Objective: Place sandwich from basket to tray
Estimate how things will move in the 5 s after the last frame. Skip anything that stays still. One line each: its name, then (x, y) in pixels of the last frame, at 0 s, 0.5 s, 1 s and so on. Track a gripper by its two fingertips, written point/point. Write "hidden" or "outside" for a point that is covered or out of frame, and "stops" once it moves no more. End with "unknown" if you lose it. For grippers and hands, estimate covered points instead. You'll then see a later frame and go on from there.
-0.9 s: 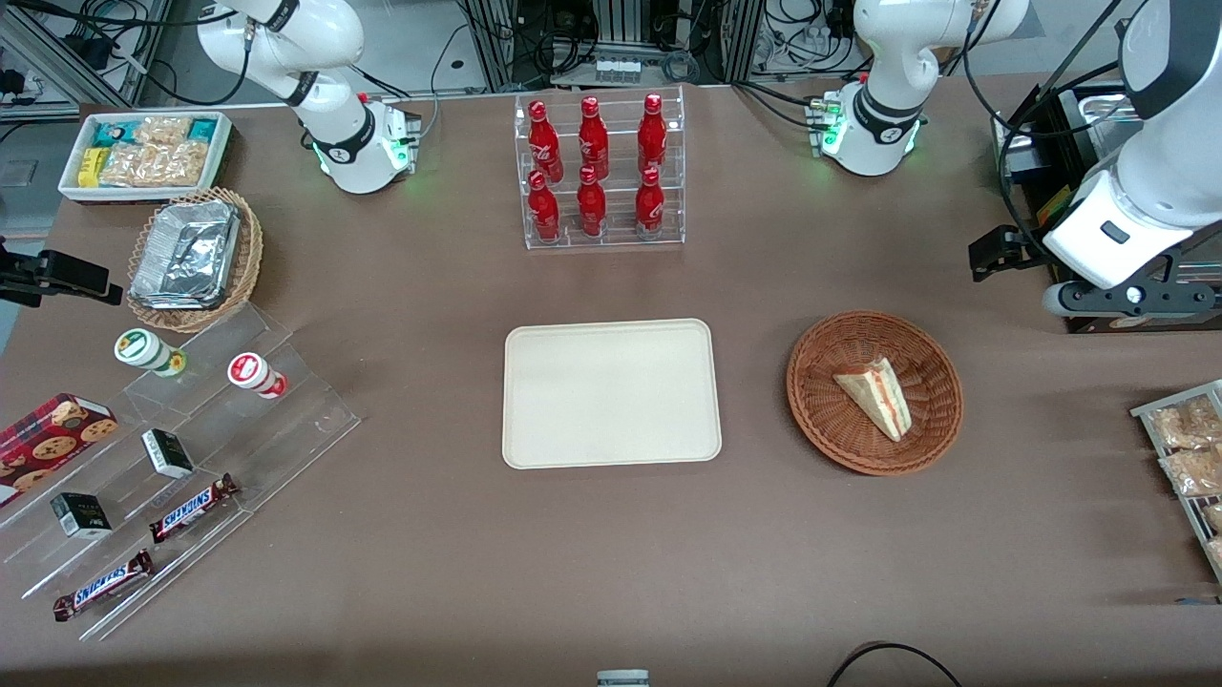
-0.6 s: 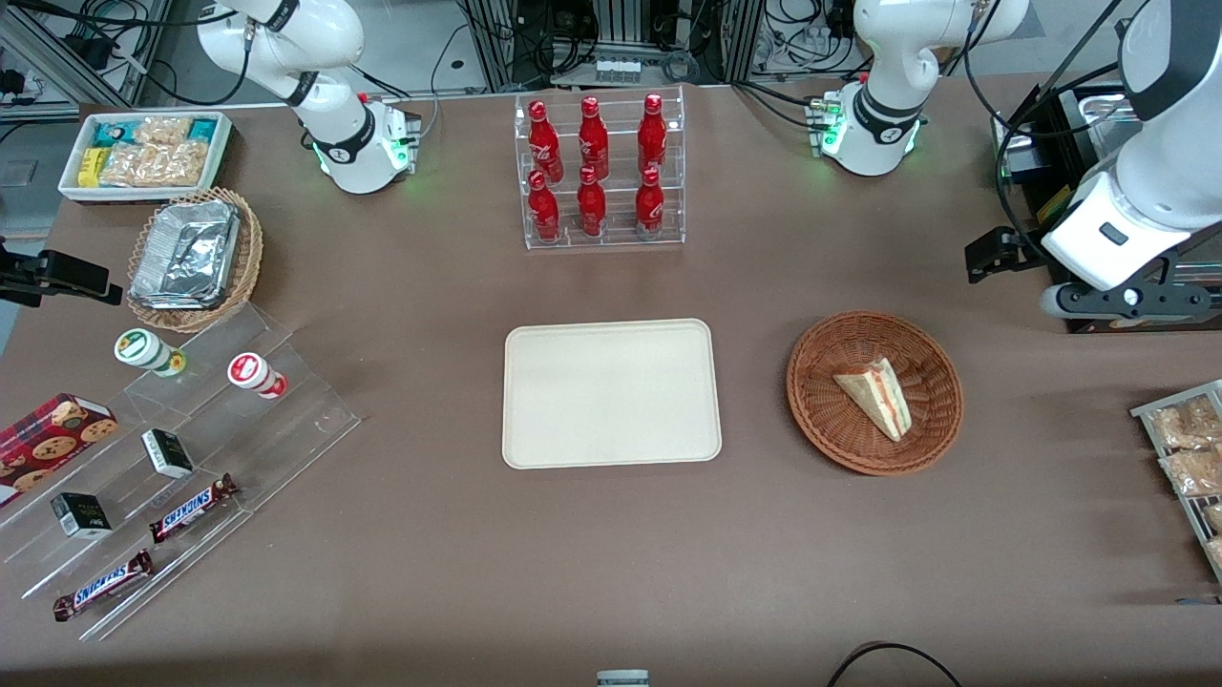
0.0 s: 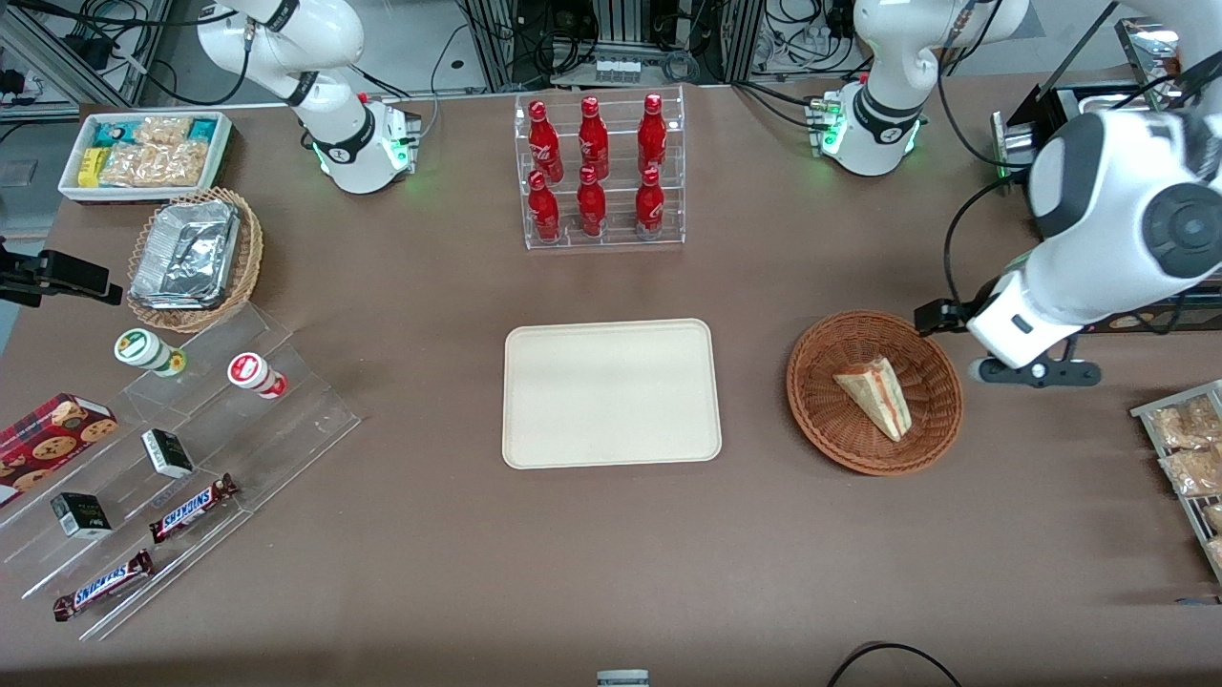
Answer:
triangular sandwich: (876, 397) (876, 397) (876, 397) (876, 397) (876, 397) (876, 397) (876, 397) (883, 403) (802, 404) (722, 406) (651, 408)
gripper: (925, 330)/(991, 332) (895, 354)/(955, 356) (885, 372)/(936, 357) (869, 390)/(905, 356) (860, 394)/(894, 360) (855, 398)/(888, 365) (863, 387)/(878, 374) (882, 385)/(891, 379) (817, 392)/(827, 388) (722, 386)/(732, 383) (642, 384)/(651, 382)

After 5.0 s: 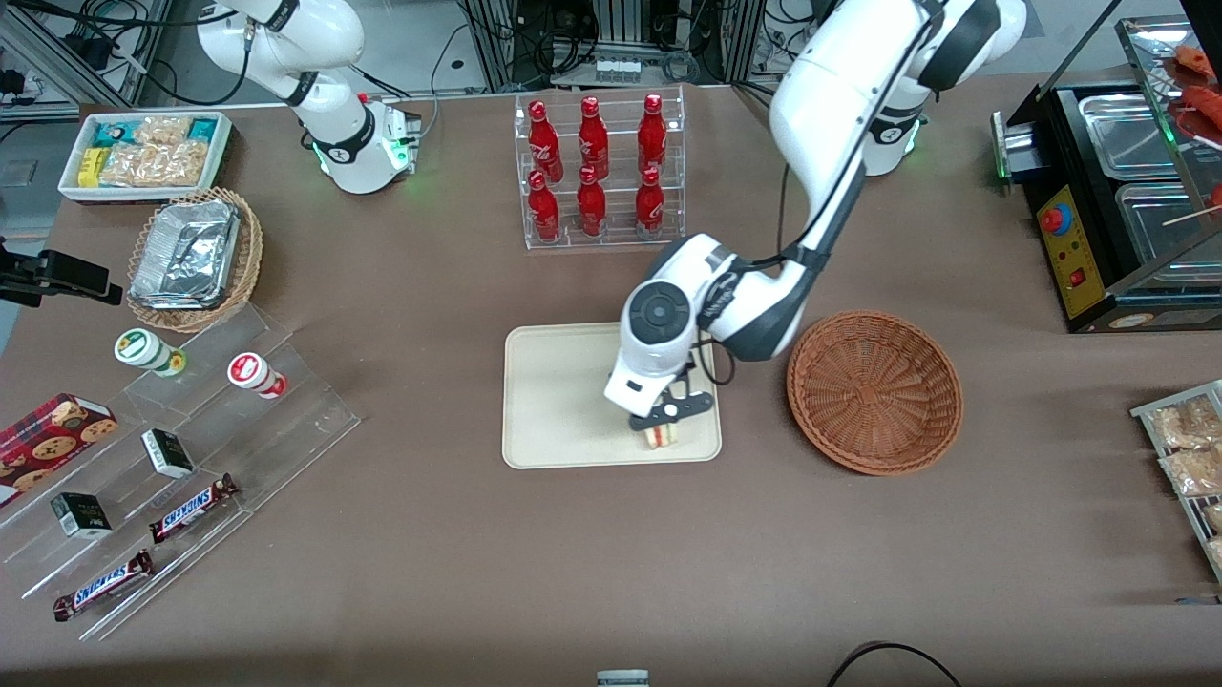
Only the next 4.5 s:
triangular sandwich: (653, 408) (623, 400) stops
gripper: (645, 385)/(655, 382) (610, 377)/(619, 374) (610, 375)/(619, 372) (603, 379)/(626, 370) (584, 377)/(634, 358) (627, 369)/(686, 354) (722, 395)/(784, 382) (815, 379)/(882, 375) (921, 324)/(993, 330) (1012, 273)/(1089, 282)

